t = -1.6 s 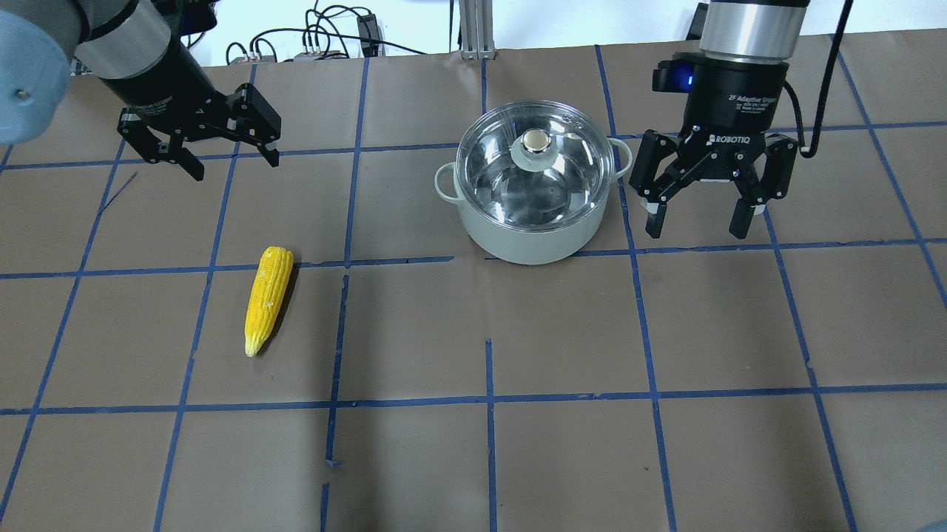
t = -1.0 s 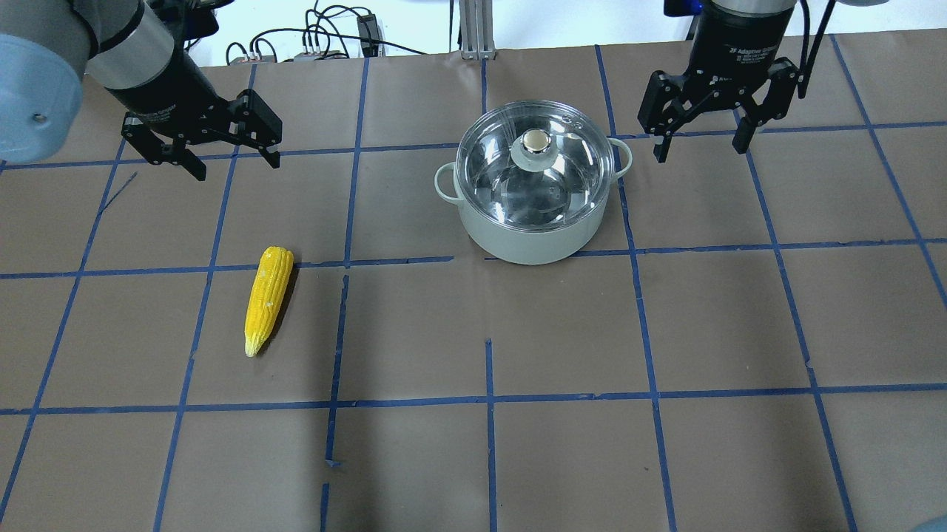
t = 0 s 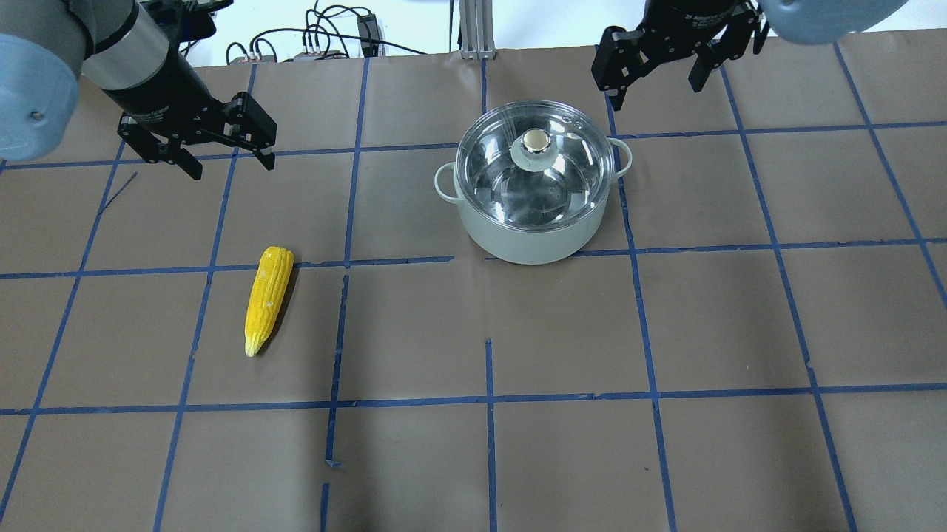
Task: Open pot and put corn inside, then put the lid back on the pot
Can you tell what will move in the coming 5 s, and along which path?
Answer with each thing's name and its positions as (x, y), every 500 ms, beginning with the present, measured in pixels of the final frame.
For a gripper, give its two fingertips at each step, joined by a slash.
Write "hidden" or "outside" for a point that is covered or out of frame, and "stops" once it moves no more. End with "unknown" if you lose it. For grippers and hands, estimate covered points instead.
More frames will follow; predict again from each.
robot's left gripper: (204, 174)/(271, 164) (198, 181)/(262, 175) (218, 207)/(277, 206) (216, 232)/(272, 237) (212, 242)/(264, 250) (226, 248)/(276, 254) (233, 260)/(282, 266) (239, 269)/(287, 274) (245, 273)/(291, 278) (247, 277)/(293, 282) (257, 278)/(290, 282)
robot's right gripper: (617, 104)/(689, 87) (651, 124)/(727, 110) (670, 144)/(746, 132) (668, 142)/(746, 133) (658, 127)/(733, 122) (603, 111)/(669, 107) (549, 116)/(611, 110) (525, 126)/(584, 119) (511, 137)/(568, 130) (511, 141)/(566, 134) (515, 143)/(561, 137)

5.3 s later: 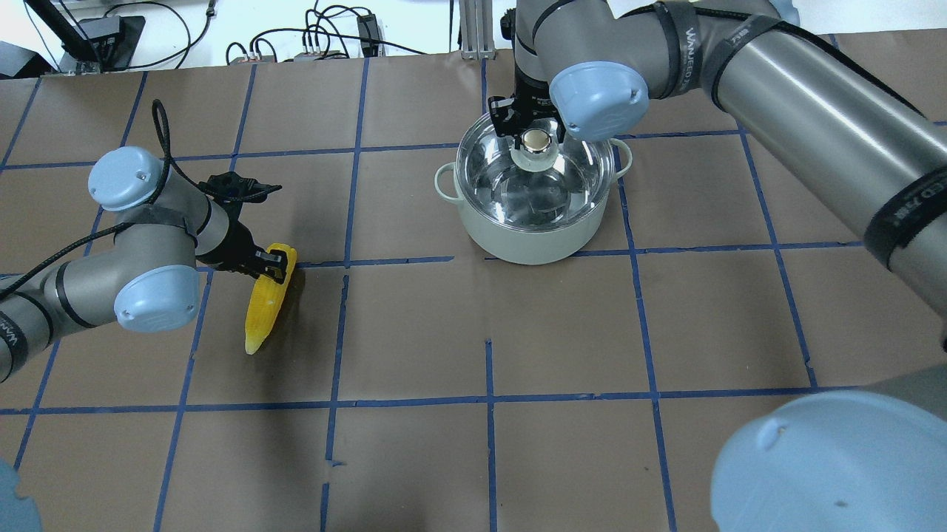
yellow corn cob: (269, 297) (251, 276) (233, 256) (270, 235) (330, 214) (372, 200) (415, 186) (456, 174) (493, 170) (514, 175) (517, 185)
glass pot lid: (534, 163) (536, 159) (538, 155) (577, 125) (630, 84) (676, 80) (721, 76) (760, 72) stops
robot's left gripper: (262, 276)/(284, 278) (245, 262)/(257, 262) (227, 231)/(239, 230) (250, 197)/(263, 195) (316, 189)/(329, 184) (361, 174)/(372, 166) (403, 162)/(414, 154) (436, 154)/(446, 146) (476, 143)/(486, 136) (490, 156)/(508, 143) (466, 149)/(517, 117)
robot's right gripper: (519, 144)/(558, 138) (523, 144)/(553, 140) (523, 135)/(554, 131) (534, 96)/(567, 90) (612, 59)/(646, 50) (681, 40)/(716, 33) (739, 42)/(775, 38) (747, 40)/(784, 37) stops

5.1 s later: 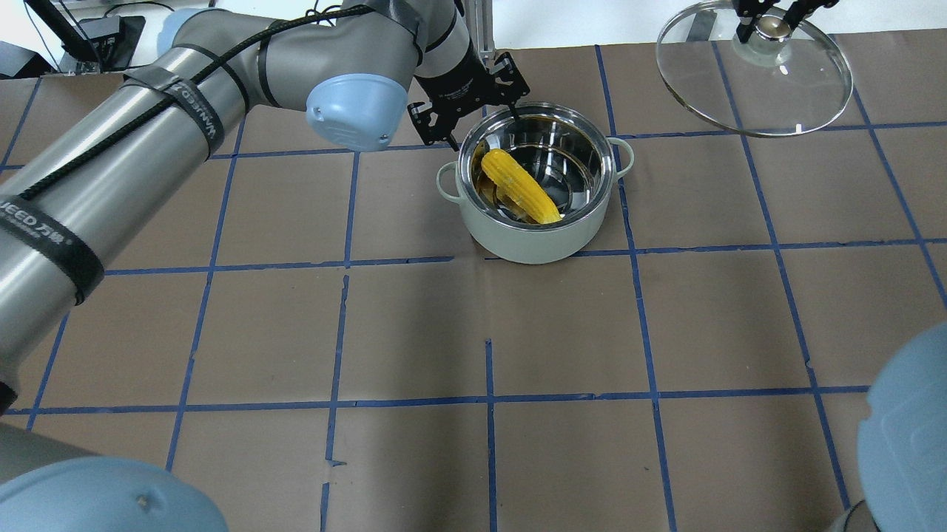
yellow corn cob: (519, 185) (529, 179) stops
glass pot lid: (755, 66) (677, 82) (599, 98) (563, 131) (546, 151) (538, 158) stops
robot's left gripper: (455, 144)/(508, 115) (348, 144)/(406, 129) (227, 199)/(287, 182) (183, 182)/(249, 168) (190, 169)/(257, 155) (215, 173)/(283, 160) (216, 170)/(284, 156) (215, 172)/(283, 158) stops
robot's right gripper: (739, 36)/(776, 33) (647, 47)/(684, 44) (570, 82)/(604, 78) (541, 118)/(574, 113) (531, 128)/(563, 123) (522, 135)/(553, 131) (520, 139)/(550, 135) (520, 142)/(550, 137) (520, 142)/(550, 138) (519, 138)/(550, 133) (516, 132)/(562, 124)

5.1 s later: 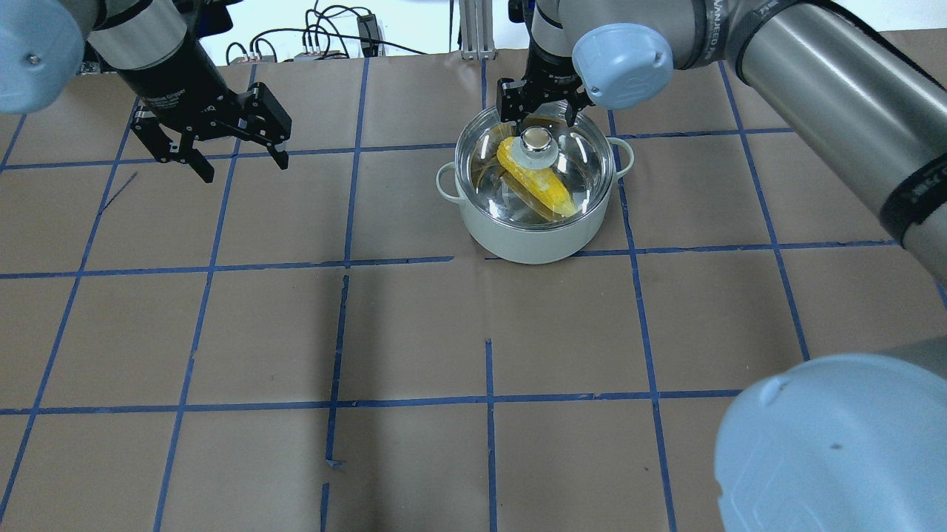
robot's right gripper: (519, 131)/(566, 123) (541, 107)/(595, 99) (577, 69)/(638, 62) (629, 47)/(697, 37) (655, 90)/(730, 80) (668, 138)/(747, 126) (671, 140)/(753, 128) (672, 142)/(754, 130) (664, 164)/(743, 153) (655, 181)/(729, 171) (653, 183)/(727, 173)

